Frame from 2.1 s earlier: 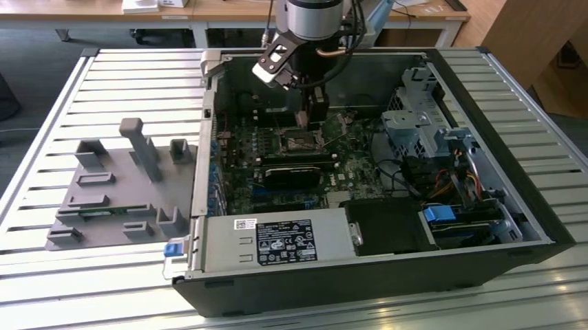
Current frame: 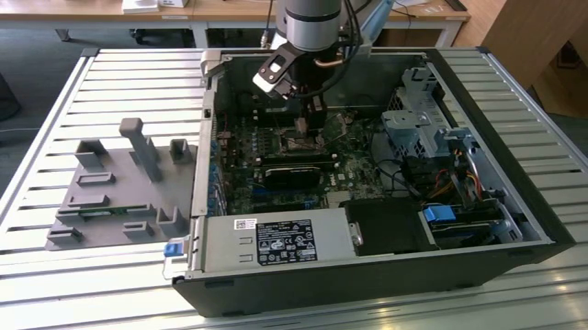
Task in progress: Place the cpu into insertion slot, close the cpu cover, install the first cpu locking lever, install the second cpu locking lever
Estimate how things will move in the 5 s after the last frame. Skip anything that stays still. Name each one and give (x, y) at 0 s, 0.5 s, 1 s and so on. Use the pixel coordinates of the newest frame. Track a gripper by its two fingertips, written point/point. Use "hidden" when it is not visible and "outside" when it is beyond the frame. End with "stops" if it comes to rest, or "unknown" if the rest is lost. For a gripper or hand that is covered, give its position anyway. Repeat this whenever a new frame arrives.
square CPU chip: (308, 129) (307, 130) (307, 132) (306, 133) (305, 134) (303, 135) (301, 136) stops
gripper: (311, 141)/(307, 125) (311, 142)/(307, 126) (310, 143)/(306, 127) (309, 144)/(305, 128) (307, 146)/(304, 129) (305, 147)/(302, 131) (304, 148)/(300, 132) stops

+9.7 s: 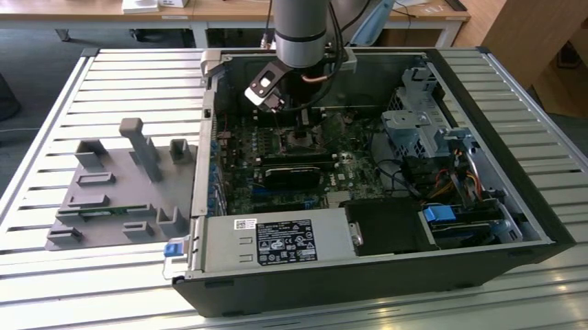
gripper: (300, 142)/(300, 140) (300, 141)/(300, 141) (300, 140)/(300, 140) (300, 140)/(300, 140) (301, 139)/(300, 139) (301, 138)/(301, 138) (301, 136)/(301, 136) (301, 133)/(301, 133) (302, 127)/(302, 127) stops

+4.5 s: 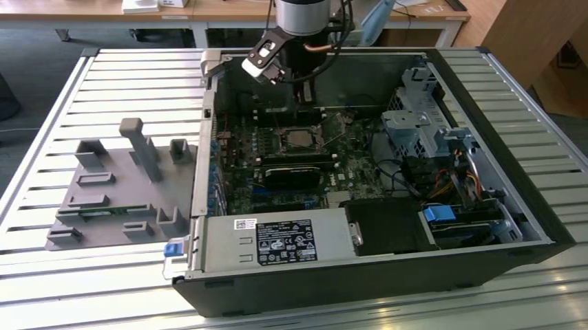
gripper: (302, 124)/(302, 124) (302, 125)/(302, 125) (306, 125)/(306, 125) (309, 125)/(309, 125) (314, 125)/(314, 125) (316, 124)/(316, 124) (321, 124)/(321, 123) (326, 124)/(326, 123) (329, 124)/(329, 123) (332, 124)/(332, 123) (335, 124)/(335, 124)

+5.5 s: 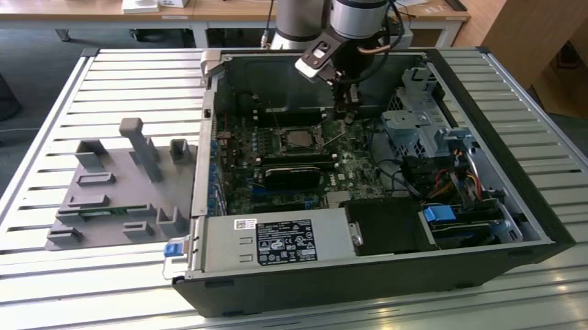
gripper: (337, 124)/(337, 123) (339, 123)/(339, 123) (342, 122)/(342, 122) (344, 122)/(344, 122) (347, 121)/(347, 121) (350, 121)/(350, 121) (351, 122)/(351, 122) (351, 123)/(351, 123) stops

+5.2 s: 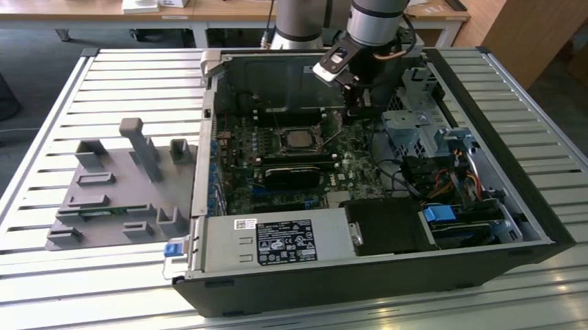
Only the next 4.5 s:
metal CPU socket cover: (330, 127) (329, 127) (327, 126) (325, 125) (322, 125) (321, 125) (319, 125) (317, 125) stops
gripper: (347, 127)/(347, 127) (344, 127)/(344, 127) (340, 128)/(340, 127) (336, 128)/(336, 128) (333, 129)/(333, 128) (329, 129)/(329, 129) (326, 130)/(326, 130) (324, 131)/(324, 131) (322, 132)/(322, 132) (320, 134)/(320, 134)

